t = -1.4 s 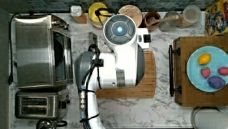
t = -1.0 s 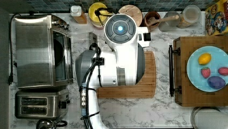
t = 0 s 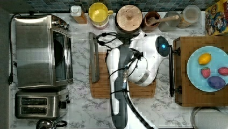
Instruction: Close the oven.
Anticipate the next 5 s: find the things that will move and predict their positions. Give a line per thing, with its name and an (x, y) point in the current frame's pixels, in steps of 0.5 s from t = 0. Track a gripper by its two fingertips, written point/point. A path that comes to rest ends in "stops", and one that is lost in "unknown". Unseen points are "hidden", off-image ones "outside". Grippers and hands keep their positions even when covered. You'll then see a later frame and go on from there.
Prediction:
glass toaster oven door: (84, 58) (84, 58) (84, 58) (84, 58) (84, 58) (84, 58) (84, 58) (83, 58) (81, 57) (74, 57) (65, 57)
gripper: (113, 54)/(110, 54) (114, 56)/(112, 56) (109, 56)/(107, 55) (106, 58)/(103, 58) (104, 58)/(101, 58) (100, 59)/(98, 59) (100, 58)/(98, 58) (99, 58)/(97, 58) (96, 58)/(93, 58) (88, 57)/(85, 58) (72, 57)/(68, 58)

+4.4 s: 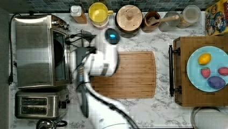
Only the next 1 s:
glass toaster oven door: (76, 57) (67, 57) (60, 57)
gripper: (90, 58)/(87, 58) (76, 57)/(73, 58) (60, 59)/(57, 60)

